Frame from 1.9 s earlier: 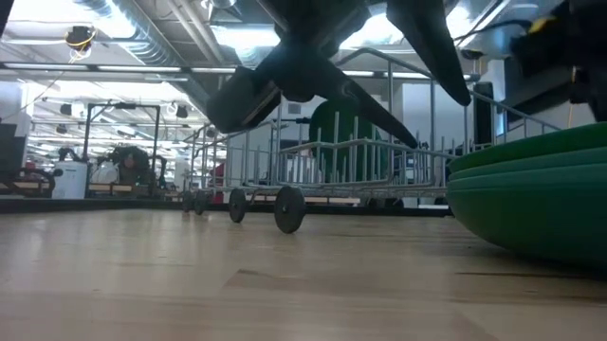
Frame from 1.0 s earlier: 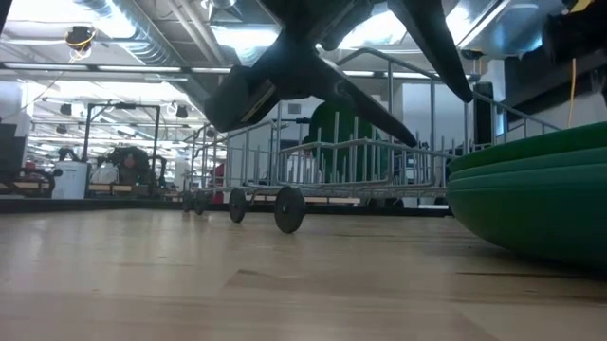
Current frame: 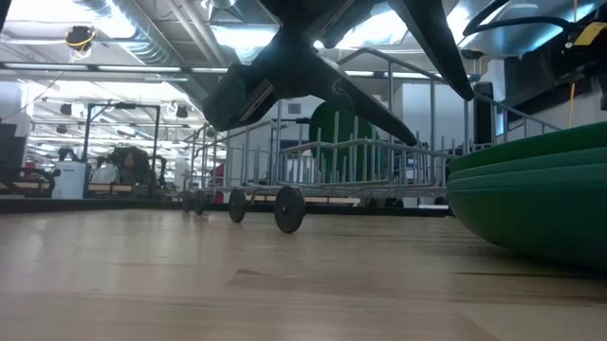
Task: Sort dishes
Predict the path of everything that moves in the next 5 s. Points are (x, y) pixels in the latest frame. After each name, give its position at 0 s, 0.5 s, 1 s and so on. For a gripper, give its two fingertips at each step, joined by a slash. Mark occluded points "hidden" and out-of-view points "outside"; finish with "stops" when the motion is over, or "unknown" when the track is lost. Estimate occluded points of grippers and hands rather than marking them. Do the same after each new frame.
green plate: (569, 166) (565, 152) (561, 138) (545, 98) (527, 54) (518, 32) (482, 16) (408, 10) (334, 4) (284, 6) (273, 23)
robot's left gripper: (417, 137)/(465, 99) (417, 138)/(464, 99) (414, 139)/(462, 102) (415, 139)/(462, 101) (426, 133)/(457, 108) (439, 99)/(442, 97) (452, 52)/(454, 50) outside outside outside outside
robot's right gripper: outside outside outside outside outside outside outside outside outside outside (483, 3)/(480, 6)

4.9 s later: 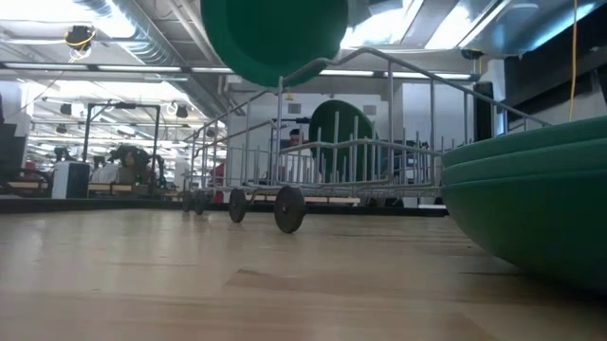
green plate: (274, 19) (270, 37) (270, 50) (273, 51) (278, 47) (282, 44) (282, 45) (282, 56) (285, 80) (295, 87) (296, 93)
robot's left gripper: outside outside outside outside outside outside outside (271, 2)/(271, 2) (293, 25)/(293, 25) (307, 40)/(307, 40) (304, 50)/(304, 50)
robot's right gripper: outside (486, 82)/(482, 80) (488, 74)/(481, 73) (473, 103)/(465, 98) (464, 93)/(462, 91) (483, 97)/(477, 95) (478, 117)/(464, 110) (473, 115)/(471, 114) stops

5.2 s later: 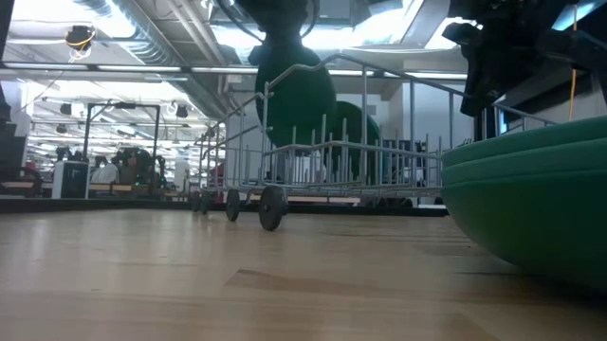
green plate: (296, 97) (293, 109) (292, 118) (289, 131) (284, 137) stops
robot's left gripper: (303, 52)/(303, 52) (307, 64)/(307, 64) (304, 76)/(303, 77) (303, 87)/(299, 92) (304, 84)/(295, 95) (297, 81)/(287, 92) (302, 45)/(295, 58) outside/(296, 5) outside outside (416, 12)/outside
robot's right gripper: (473, 115)/(470, 114) (473, 115)/(470, 114) (474, 115)/(470, 114) (473, 115)/(470, 114) (473, 115)/(470, 114) (473, 115)/(470, 114) (467, 105)/(464, 103) (475, 103)/(471, 102) (492, 104)/(472, 102) (519, 110)/(495, 107) (507, 5)/(482, 15)

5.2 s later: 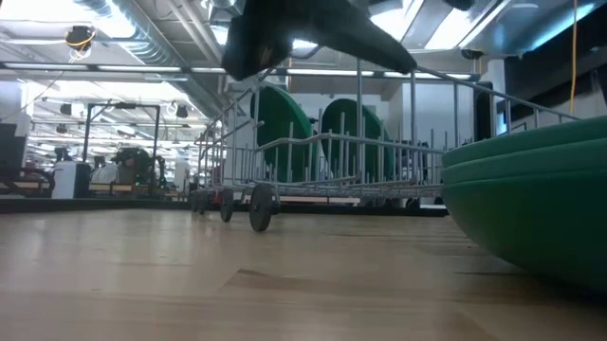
green plate: (561, 175) (561, 175) (561, 175) (558, 150) (555, 128) (548, 116) (537, 105) (534, 110) (536, 113) (538, 111) (544, 106)
stack of green plates: (554, 210) (554, 210) (554, 210) (550, 200) (545, 190) (537, 184) (528, 177) (525, 181) (527, 185) (528, 183) (535, 185)
robot's left gripper: (414, 64)/(463, 9) (406, 168)/(461, 131) (439, 179)/(497, 143) (456, 177)/(479, 163) (459, 172)/(465, 168) (451, 183)/(472, 170) (458, 177)/(459, 176) (451, 183)/(458, 180) (450, 190)/(463, 182) (457, 184)/(458, 184) (467, 163)/(467, 163)

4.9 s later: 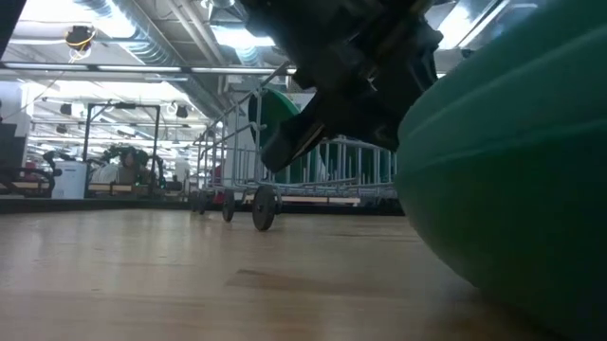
green plate: (541, 110) (556, 93) (566, 53) (574, 24) hidden hidden (437, 2) (417, 12) (406, 22) stops
stack of green plates: (531, 183) (550, 195) stops
robot's left gripper: (465, 171)/(465, 171) (483, 138)/(483, 138) (506, 106)/(506, 106) (553, 14)/(553, 14) outside outside outside outside outside stops

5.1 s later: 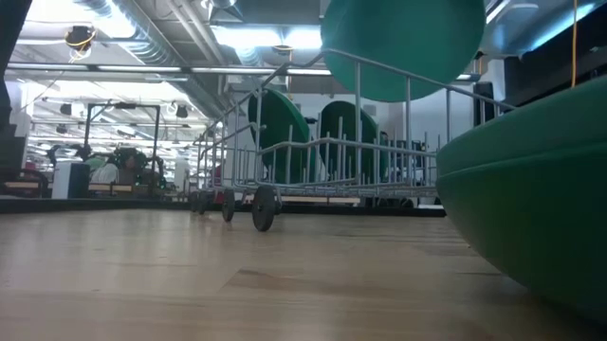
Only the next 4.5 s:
green plate: (402, 27) (397, 35) (392, 43) (391, 46) (402, 35) (411, 23) (413, 12) (419, 17) (435, 33) (449, 45)
robot's left gripper: outside outside outside outside outside outside outside outside outside outside/(294, 6)

